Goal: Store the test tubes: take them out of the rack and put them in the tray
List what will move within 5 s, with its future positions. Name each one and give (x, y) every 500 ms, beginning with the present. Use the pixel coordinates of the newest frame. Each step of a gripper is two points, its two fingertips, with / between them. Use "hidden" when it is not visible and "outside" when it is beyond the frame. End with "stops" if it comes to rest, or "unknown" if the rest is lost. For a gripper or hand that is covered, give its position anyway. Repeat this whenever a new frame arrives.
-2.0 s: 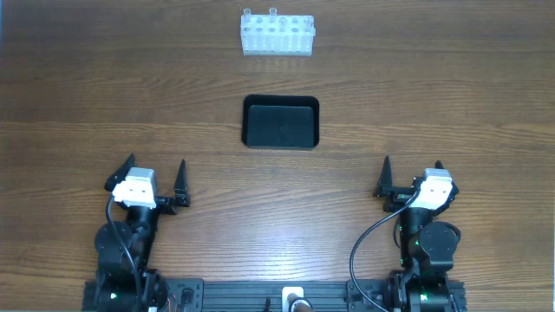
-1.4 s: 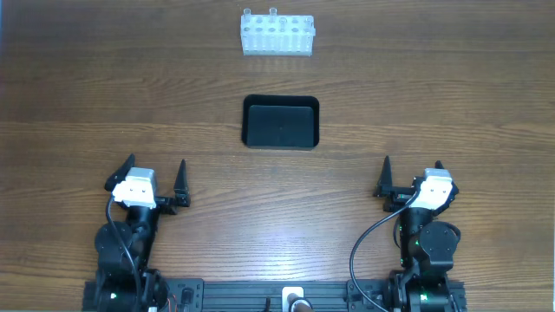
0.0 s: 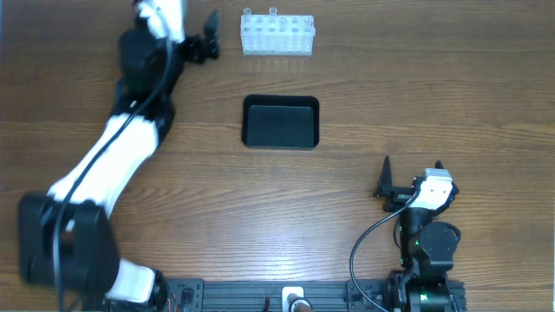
robot's left gripper: outside/(221, 8) outside outside/(264, 1) (227, 7)/(266, 11) (227, 8)/(261, 11) (232, 8)/(259, 9) (237, 8)/(259, 10) (239, 11)/(259, 12) (243, 11)/(258, 12) (246, 10)/(255, 10) (249, 10)/(253, 10)

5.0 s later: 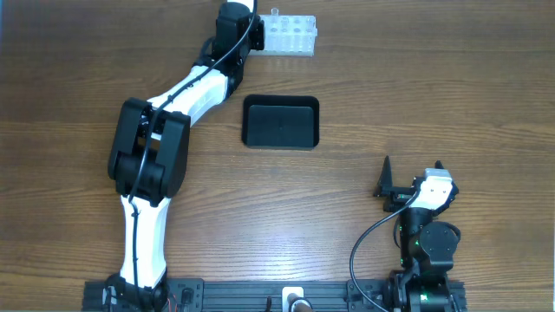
clear test tube: hidden hidden hidden (256, 87) (254, 104) (255, 114) (259, 120) (265, 124) stops
robot's left gripper: (249, 10)/(253, 10) (248, 11)/(253, 11) outside (253, 57)/(258, 57) (248, 86)/(253, 86) (251, 100)/(256, 100) (250, 98)/(258, 98) (257, 25)/(275, 26) outside outside/(292, 7) outside

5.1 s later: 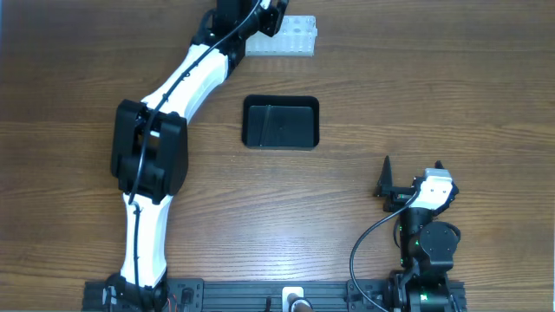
clear test tube: (275, 27) (275, 27) hidden hidden hidden hidden hidden hidden (245, 68) (251, 92) (258, 116)
robot's left gripper: outside outside/(287, 3) outside/(286, 6) (271, 2)/(284, 9) (275, 4)/(282, 8) (278, 6)/(282, 8) (278, 6)/(282, 8) outside (246, 52)/(251, 52) (262, 83)/(266, 84) (262, 97)/(266, 98)

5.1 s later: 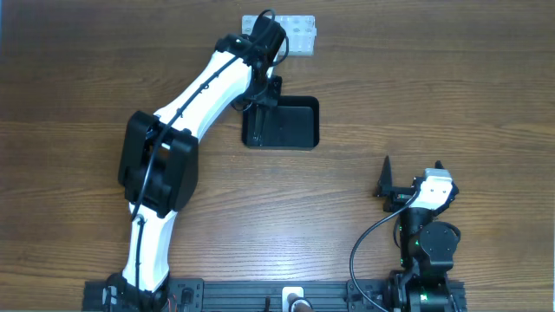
clear test tube: (259, 120) (266, 126) (271, 128) (275, 130) stops
robot's left gripper: (262, 100)/(266, 100) (256, 102)/(269, 104) (226, 53)/(274, 60) outside/(165, 0) (109, 113)/(165, 120) (131, 145)/(180, 152) (138, 153)/(186, 162) stops
robot's right gripper: (388, 158)/(435, 162) (388, 158)/(435, 162) (388, 158)/(435, 162) (388, 158)/(435, 162) (388, 158)/(435, 162) (388, 158)/(435, 162) (388, 158)/(435, 162) (388, 158)/(435, 162) (388, 158)/(435, 162) (388, 158)/(435, 161) (393, 139)/(442, 142)

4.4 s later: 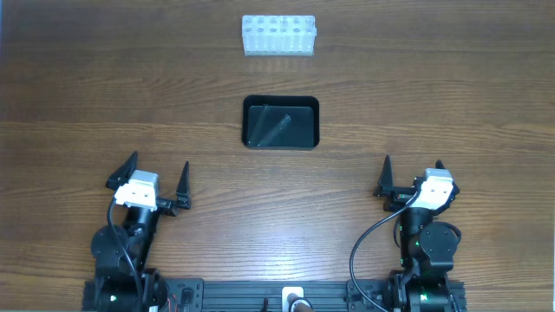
robot's right gripper: (389, 157)/(435, 161) (393, 146)/(442, 150) (375, 74)/(423, 70) (288, 46)/(328, 36) (262, 32)/(301, 27) (260, 21)/(298, 21) (263, 21)/(298, 21) (272, 21)/(295, 22) (277, 22)/(290, 22) (280, 24)/(288, 23) (283, 24)/(286, 23)

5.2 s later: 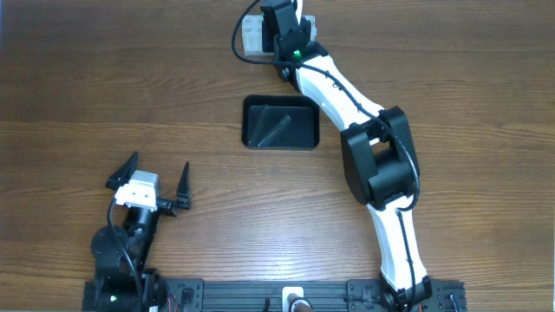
clear test tube: (275, 130) (275, 130) (275, 130) (271, 129) (266, 127) (261, 125) stops
clear test tube: hidden hidden hidden hidden (275, 117) (277, 126) (286, 137) (289, 145) stops
robot's right gripper: (283, 23)/(286, 23) (285, 5)/(287, 5) (299, 2)/(302, 2) (281, 78)/(283, 77) (273, 101)/(277, 101) (275, 106)/(282, 105) (278, 97)/(284, 96) (288, 39)/(311, 36) (302, 18)/(327, 17) (301, 16)/(325, 16) (304, 21)/(325, 21)

